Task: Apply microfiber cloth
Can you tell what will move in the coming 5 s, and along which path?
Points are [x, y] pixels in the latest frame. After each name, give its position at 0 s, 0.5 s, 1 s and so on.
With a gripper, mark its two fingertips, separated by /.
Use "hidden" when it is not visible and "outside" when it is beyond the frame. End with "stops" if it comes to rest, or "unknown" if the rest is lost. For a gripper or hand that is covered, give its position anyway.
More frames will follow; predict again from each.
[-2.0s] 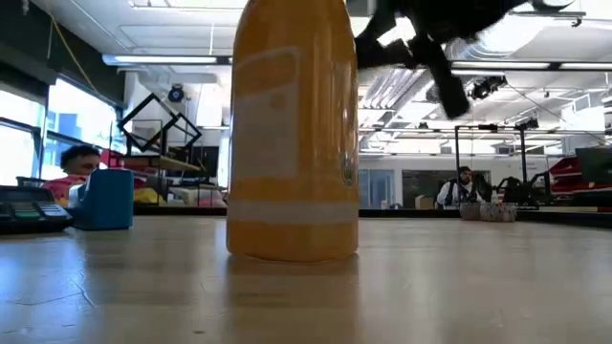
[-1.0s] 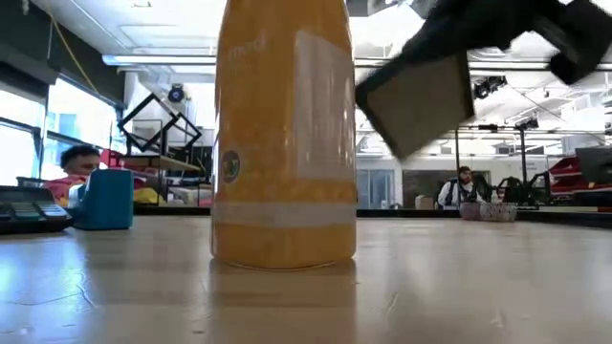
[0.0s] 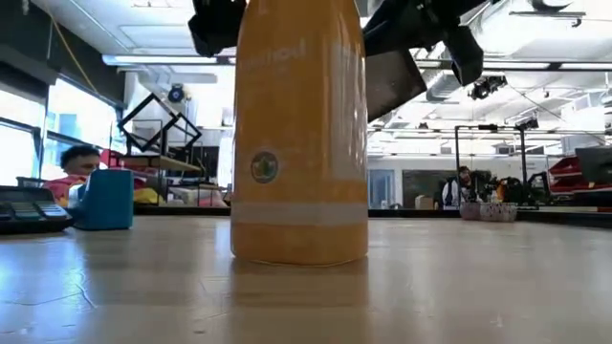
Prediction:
orange spray bottle: [299, 124] [302, 124] [302, 124] [302, 124] [297, 119] [289, 104] [284, 110] [289, 121] stops
tablet with teal edge: [373, 76] [356, 63] [339, 53] [337, 50] [337, 48] [343, 34] [359, 59] [401, 76] [426, 90] [427, 111] [396, 65]
right gripper: [356, 42]/[367, 55] [346, 29]/[358, 44] [339, 32]/[350, 48] [337, 29]/[348, 44] [335, 23]/[346, 38] [336, 15]/[346, 30] [340, 34]/[351, 50] [376, 41]/[388, 54] [399, 47]/[412, 60] [398, 55]/[412, 70] outside

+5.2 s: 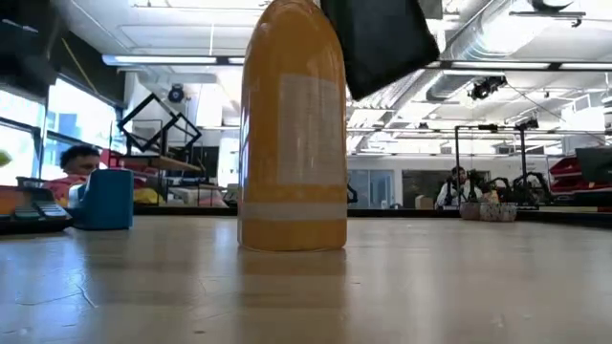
tablet with teal edge: [377, 34] [327, 25] [282, 50] [282, 50] [282, 38] hidden hidden [273, 33] hidden [277, 50] [280, 53]
orange microfiber cloth: hidden [184, 23] [220, 10] [254, 14] [272, 19] [275, 21] [273, 20] [281, 9] [259, 29] [246, 26] [235, 29]

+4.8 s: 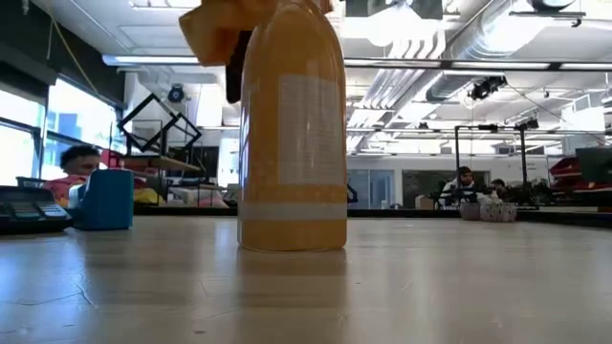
orange spray bottle: [293, 122] [293, 122] [293, 122] [295, 123] [297, 123] [297, 123] [297, 123] [297, 123] [297, 123] [297, 123] [309, 124]
tablet with teal edge: [277, 54] [282, 53] [290, 33] hidden hidden hidden hidden [308, 21] [315, 29] [359, 17] [410, 7]
orange microfiber cloth: [241, 21] [229, 36] [263, 65] [312, 47] [352, 26] [310, 16] [278, 20] [246, 47] [185, 48] [174, 129] [209, 199]
left gripper: outside outside [270, 42]/[275, 34] outside outside [279, 15]/[285, 8] outside [235, 27]/[241, 19] outside [172, 103]/[180, 94] [226, 169]/[238, 158]

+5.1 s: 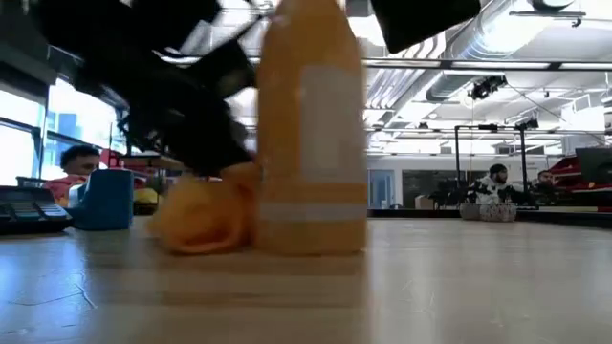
orange spray bottle: [312, 124] [516, 139] [519, 139] [521, 139] [521, 139] [521, 139] [521, 139] [521, 139] [521, 139] [540, 142] [559, 145]
orange microfiber cloth: [218, 212] [363, 208] [333, 207] [329, 207] [361, 207] [393, 207] [397, 207] [368, 208] [321, 209] [300, 177] [280, 145]
left gripper: [239, 185]/[252, 174] [371, 183]/[382, 172] [311, 193]/[324, 184] [298, 198]/[311, 191] [344, 198]/[358, 193] [378, 205]/[392, 199] [380, 204]/[393, 197] [351, 200]/[365, 195] [312, 202]/[325, 199] [291, 162]/[302, 157] [270, 122]/[279, 115]

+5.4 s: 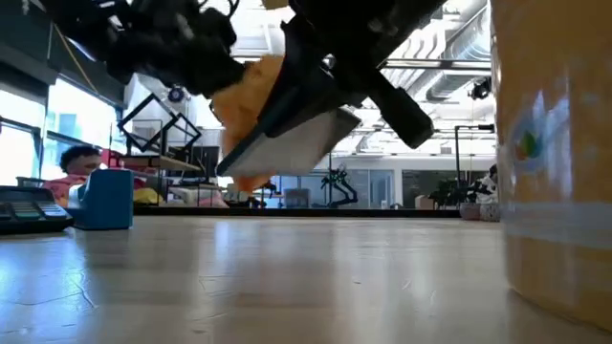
tablet with teal edge: [287, 139] [265, 159] [217, 185] [198, 202] [215, 203] [221, 201] [223, 200] [223, 199] [222, 200] [217, 201] [203, 201]
orange microfiber cloth: [263, 119] [260, 126] [273, 165] [245, 198] [216, 196] [201, 197] [189, 200] [179, 204] [120, 211] [127, 204] [197, 201]
left gripper: [253, 91]/[260, 81] [249, 102]/[256, 93] [248, 149]/[257, 140] [226, 182]/[237, 176] [201, 183]/[215, 176] [196, 182]/[209, 174] [197, 182]/[208, 173] [196, 185]/[206, 176] [142, 197]/[153, 187] [147, 190]/[158, 181] [193, 182]/[203, 173]
right gripper: [259, 118]/[272, 135] [237, 135]/[250, 152] [197, 154]/[212, 174] [197, 174]/[209, 193] [202, 185]/[213, 204] [207, 185]/[218, 203] [211, 182]/[223, 200] [214, 180]/[226, 197] [205, 183]/[216, 201] [197, 185]/[210, 204] [185, 177]/[202, 197]

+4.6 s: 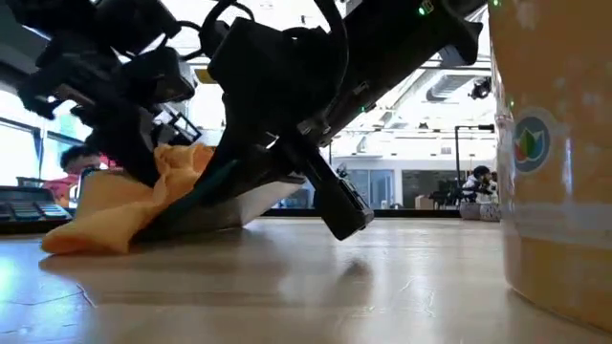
tablet with teal edge: [216, 201] [199, 201] [192, 194] [207, 196] [199, 198] [194, 199] [206, 189] [251, 168] [304, 187] [314, 212] [321, 232]
orange microfiber cloth: [132, 203] [214, 200] [251, 197] [189, 191] [243, 176] [275, 192] [263, 199] [234, 204] [225, 196] [257, 169] [283, 148]
left gripper: [151, 188]/[163, 179] [203, 180]/[213, 172] [233, 170]/[243, 161] [204, 167]/[214, 158] [237, 149]/[246, 140] [244, 166]/[253, 158] [228, 177]/[237, 168] [203, 177]/[214, 168] [212, 179]/[222, 169] [228, 143]/[236, 133] [241, 115]/[247, 103]
right gripper: [196, 185]/[208, 204] [182, 175]/[200, 195] [179, 161]/[200, 184] [192, 161]/[213, 185] [175, 170]/[202, 190] [171, 167]/[196, 189] [164, 153]/[189, 176] [191, 113]/[214, 132] [251, 153]/[272, 170] [241, 137]/[258, 144] [233, 124]/[247, 122]

